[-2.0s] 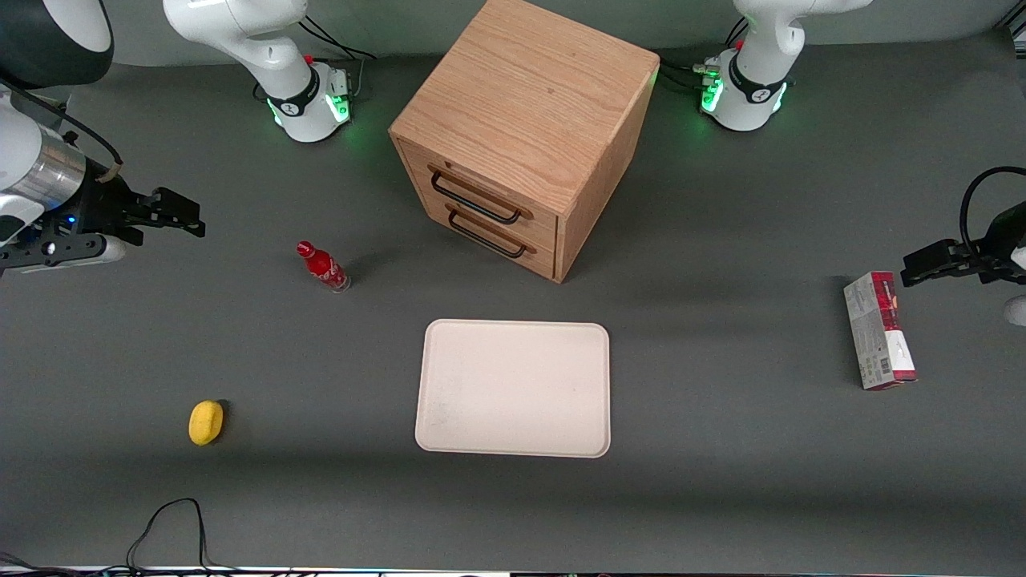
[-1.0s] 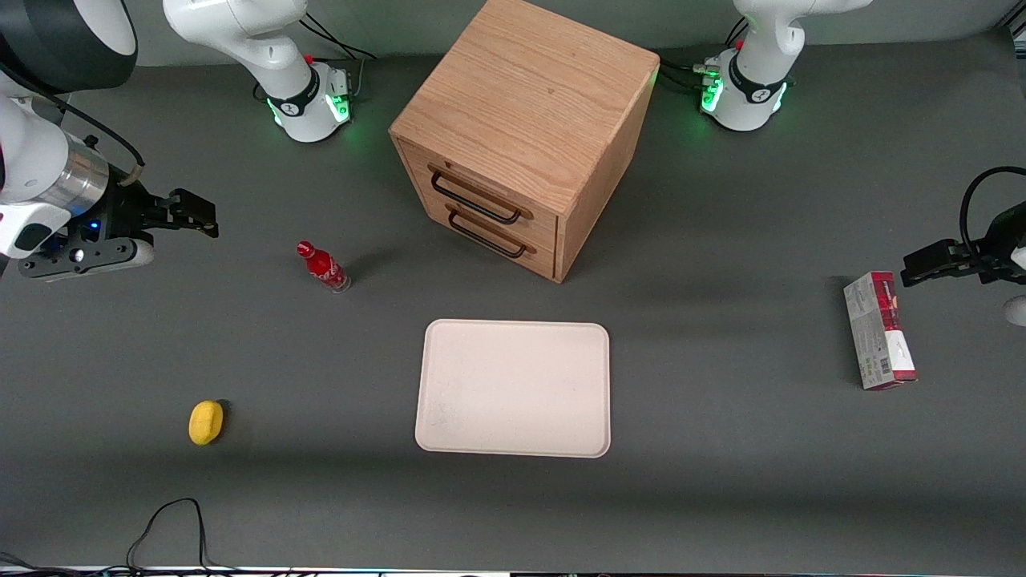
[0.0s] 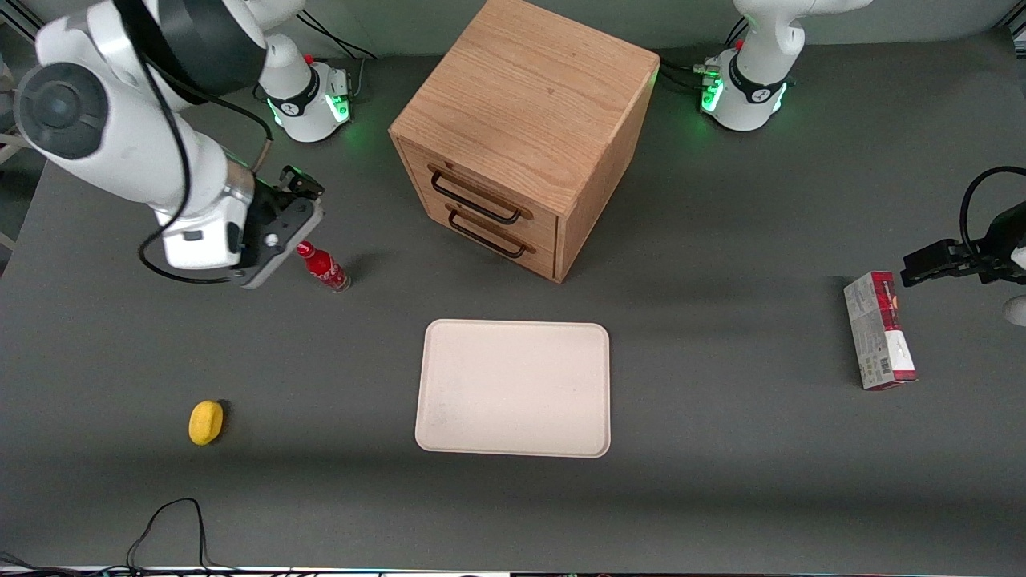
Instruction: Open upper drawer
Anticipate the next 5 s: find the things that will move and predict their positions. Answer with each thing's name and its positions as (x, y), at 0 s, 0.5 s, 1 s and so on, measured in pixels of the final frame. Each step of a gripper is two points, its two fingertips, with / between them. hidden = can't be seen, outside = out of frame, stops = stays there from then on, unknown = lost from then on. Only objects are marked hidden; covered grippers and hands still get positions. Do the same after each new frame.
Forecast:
wooden upper drawer with black handle: (511, 144) (511, 144) (511, 144) (511, 144) (511, 144) (511, 144) (511, 144) (505, 155) (497, 167) (489, 180) (480, 195)
gripper: (278, 258)/(319, 213) (380, 259)/(402, 207) (428, 260)/(445, 209) (450, 250)/(469, 201) (468, 244)/(485, 196) (466, 248)/(483, 200) (465, 252)/(482, 206) (460, 256)/(478, 211) (441, 274)/(461, 229) (430, 290)/(451, 246) (414, 309)/(436, 265)

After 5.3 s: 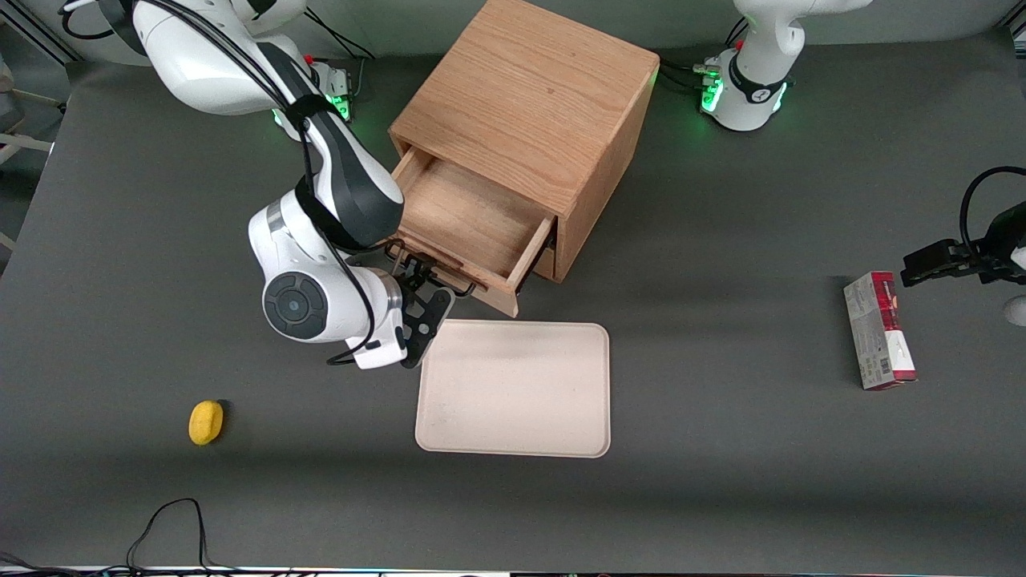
wooden upper drawer with black handle: (473, 205) (468, 213) (457, 230) (451, 240) (445, 250) stops
gripper: (408, 319)/(432, 275) (406, 330)/(430, 286) (394, 350)/(419, 305) (385, 358)/(411, 314) (368, 370)/(397, 326) (366, 375)/(395, 331) (348, 386)/(381, 341) (298, 365)/(338, 322) (225, 293)/(275, 268) (174, 268)/(227, 251) (140, 259)/(196, 251)

